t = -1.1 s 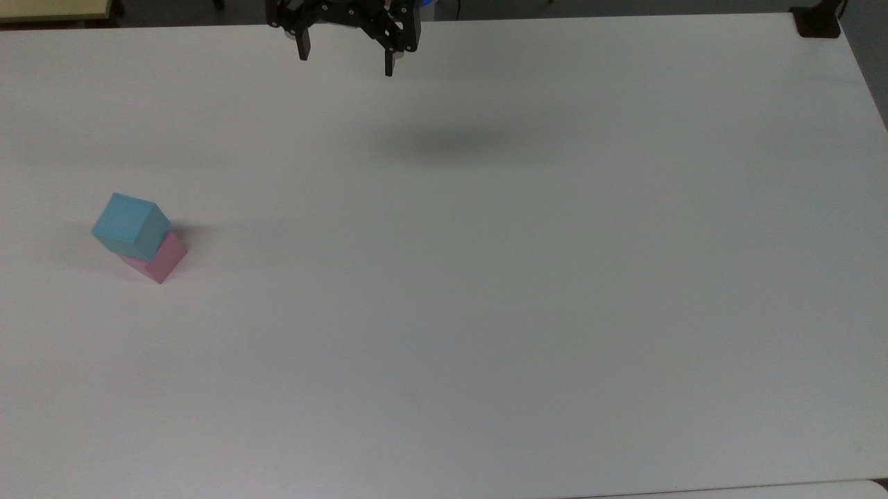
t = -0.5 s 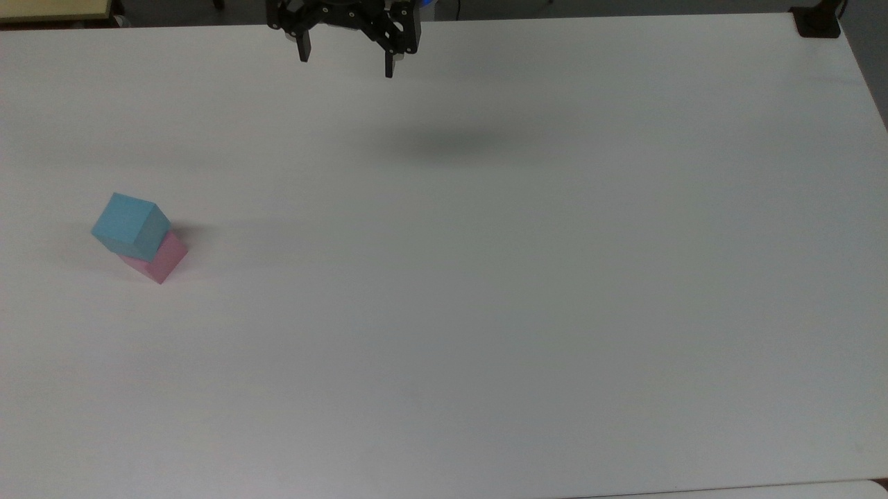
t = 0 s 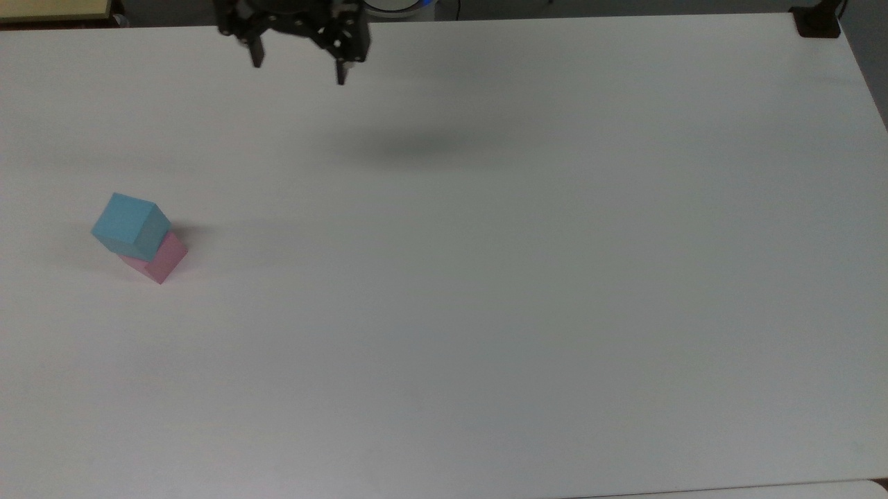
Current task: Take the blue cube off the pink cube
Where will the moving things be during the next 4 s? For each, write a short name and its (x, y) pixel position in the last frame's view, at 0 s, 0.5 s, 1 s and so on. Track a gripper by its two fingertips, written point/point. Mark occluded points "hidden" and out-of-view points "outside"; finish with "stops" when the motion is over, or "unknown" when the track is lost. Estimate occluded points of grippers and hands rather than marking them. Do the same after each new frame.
blue cube: (132, 227) (132, 227) (132, 227) (132, 228) (163, 237) (248, 258) (341, 274) (350, 276) (350, 276)
gripper: (260, 63)/(336, 77) (120, 135)/(189, 151) (91, 180)/(157, 197) (102, 203)/(165, 219) (118, 224)/(157, 234) (233, 253)/(275, 256) (326, 268)/(374, 269) (313, 245)/(381, 245) (307, 84)/(385, 85)

